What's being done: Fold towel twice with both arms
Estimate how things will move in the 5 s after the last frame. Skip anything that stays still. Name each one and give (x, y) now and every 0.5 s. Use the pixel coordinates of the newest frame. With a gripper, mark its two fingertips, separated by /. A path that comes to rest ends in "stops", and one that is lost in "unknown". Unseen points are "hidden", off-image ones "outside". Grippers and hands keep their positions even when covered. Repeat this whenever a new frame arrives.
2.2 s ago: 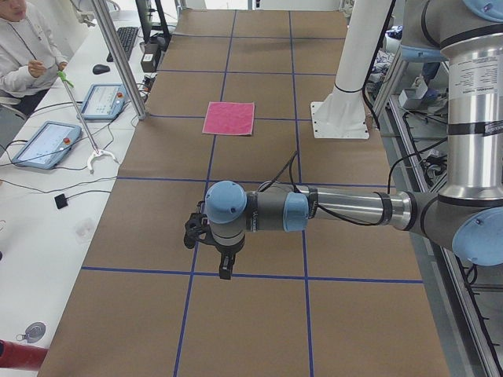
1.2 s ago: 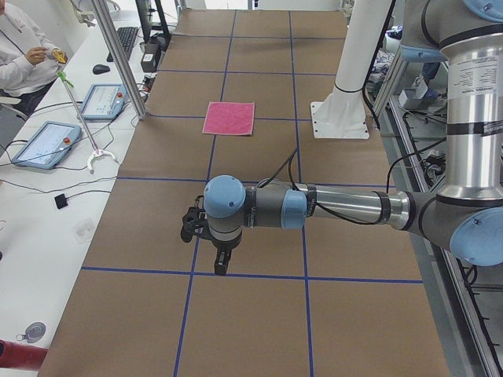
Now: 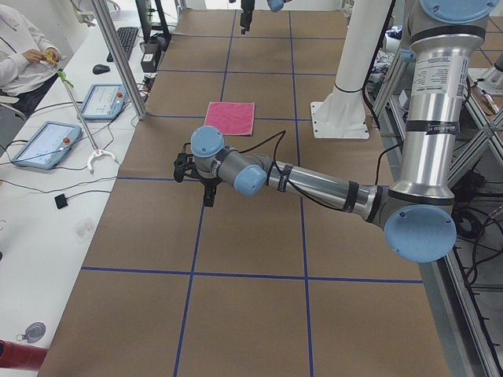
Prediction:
robot's left gripper: (210, 204)/(215, 180) (222, 171)/(220, 150) (233, 148)/(228, 130) (240, 134)/(234, 117) (245, 132)/(238, 115) (247, 135)/(240, 118) (247, 135)/(242, 120) (249, 135)/(244, 120) stops
robot's right gripper: (244, 36)/(248, 33) (240, 52)/(248, 50) (242, 68)/(252, 68) (245, 78)/(257, 79) (248, 83)/(259, 85) stops

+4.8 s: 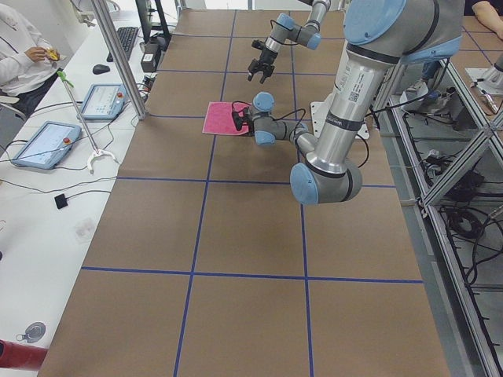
robot's right gripper: (250, 83)/(261, 85) (250, 83)/(261, 85) (250, 83)/(261, 85) (250, 83)/(261, 85) (250, 83)/(261, 85) (250, 83)/(261, 85) (250, 83)/(261, 85) (251, 84)/(262, 86) (260, 93)/(270, 92) (257, 102)/(266, 100) (249, 104)/(257, 102)

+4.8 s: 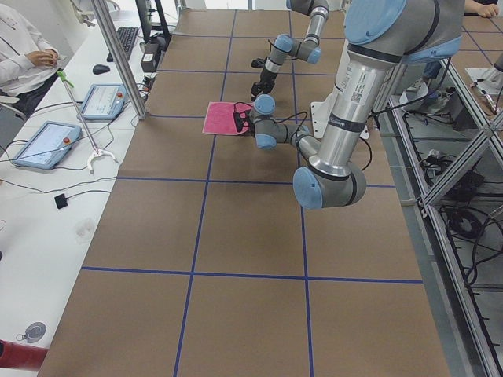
robot's left gripper: (250, 129)/(250, 129) (250, 129)/(250, 128) (250, 129)/(250, 129) (250, 129)/(250, 128) (250, 129)/(250, 128) (250, 128)/(250, 128) (252, 121)/(252, 121) (259, 114)/(259, 114) (257, 116)/(257, 116) (250, 116)/(250, 115) (238, 116)/(238, 115)
robot's right gripper: (251, 103)/(260, 102) (247, 104)/(256, 102) (249, 106)/(257, 104) (251, 107)/(255, 106) (252, 106)/(254, 106) (253, 104)/(253, 104) (257, 97)/(257, 97) (263, 91)/(263, 91) (259, 92)/(260, 92) (251, 93)/(251, 93) (246, 91)/(246, 91)

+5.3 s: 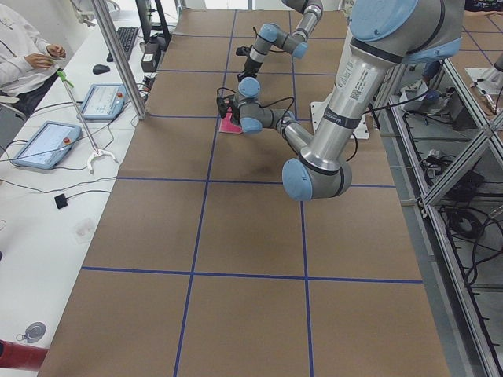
robot's left gripper: (234, 117)/(234, 117) (229, 118)/(229, 118) (226, 121)/(226, 120) (224, 122)/(224, 121) (223, 123)/(223, 123) (222, 123)/(221, 121) (217, 128)/(213, 117) (220, 129)/(215, 113) (225, 131)/(220, 115) (230, 134)/(225, 118) (235, 134)/(231, 119)
robot's right gripper: (242, 92)/(242, 92) (238, 92)/(238, 92) (235, 95)/(235, 95) (233, 97)/(233, 97) (232, 98)/(232, 98) (230, 97)/(231, 97) (222, 93)/(230, 92) (222, 93)/(232, 90) (225, 89)/(232, 84) (226, 80)/(231, 73) (226, 76)/(230, 69)

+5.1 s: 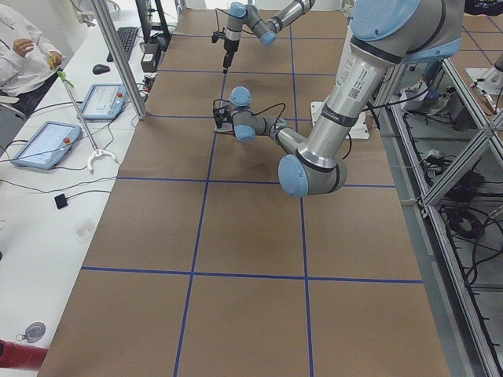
robot's left gripper: (235, 134)/(231, 120) (238, 134)/(234, 121) (238, 134)/(235, 123) (238, 133)/(235, 124) (238, 131)/(236, 125) (239, 133)/(236, 125) (239, 134)/(236, 126) stops

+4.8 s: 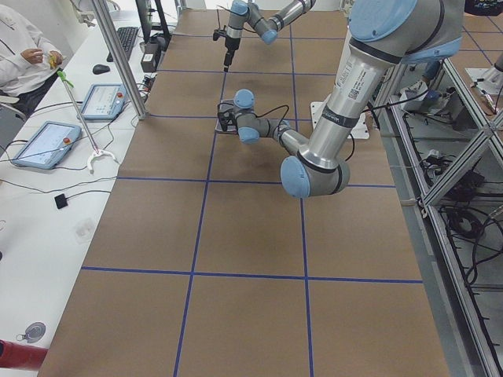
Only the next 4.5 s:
pink and gray towel: (229, 117) (231, 118) (232, 119) (233, 124) (234, 128) (236, 126) (236, 124) (236, 119) (235, 114) (234, 113)
robot's left gripper: (239, 132)/(238, 128) (239, 129)/(239, 129) (240, 127)/(240, 127) (243, 135)/(243, 135) (243, 135)/(243, 135) (242, 125)/(242, 125) (243, 114)/(243, 114) (244, 105)/(244, 104) (241, 99)/(241, 99) (238, 96)/(238, 96)

